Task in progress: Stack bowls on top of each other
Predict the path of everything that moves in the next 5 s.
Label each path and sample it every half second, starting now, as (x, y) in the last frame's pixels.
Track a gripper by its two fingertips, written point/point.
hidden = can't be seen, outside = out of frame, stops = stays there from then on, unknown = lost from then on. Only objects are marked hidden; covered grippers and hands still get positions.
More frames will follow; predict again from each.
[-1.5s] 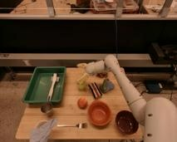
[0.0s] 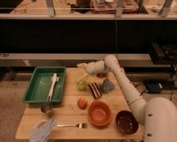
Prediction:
robot's right gripper: (76, 80)/(77, 66) (76, 80)/(77, 66) (76, 80)/(78, 66) (89, 75)/(92, 60) (109, 78)/(111, 61) (127, 90)/(128, 71) (128, 91)/(128, 72) (129, 108)/(129, 89) (129, 118)/(129, 98) (127, 117)/(127, 99) (126, 119)/(126, 103)

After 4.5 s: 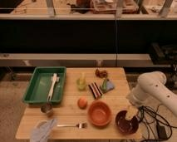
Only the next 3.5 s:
dark maroon bowl: (127, 122) (127, 122) (127, 120) (127, 114) (117, 110) (109, 109) (104, 111) (99, 112)
robot's right gripper: (127, 117)/(127, 99) (126, 119)/(126, 103) (125, 116)/(125, 111) (126, 108)/(126, 107) (114, 101)/(114, 101) (105, 105)/(106, 98) (97, 110)/(98, 96) (92, 110)/(95, 96)

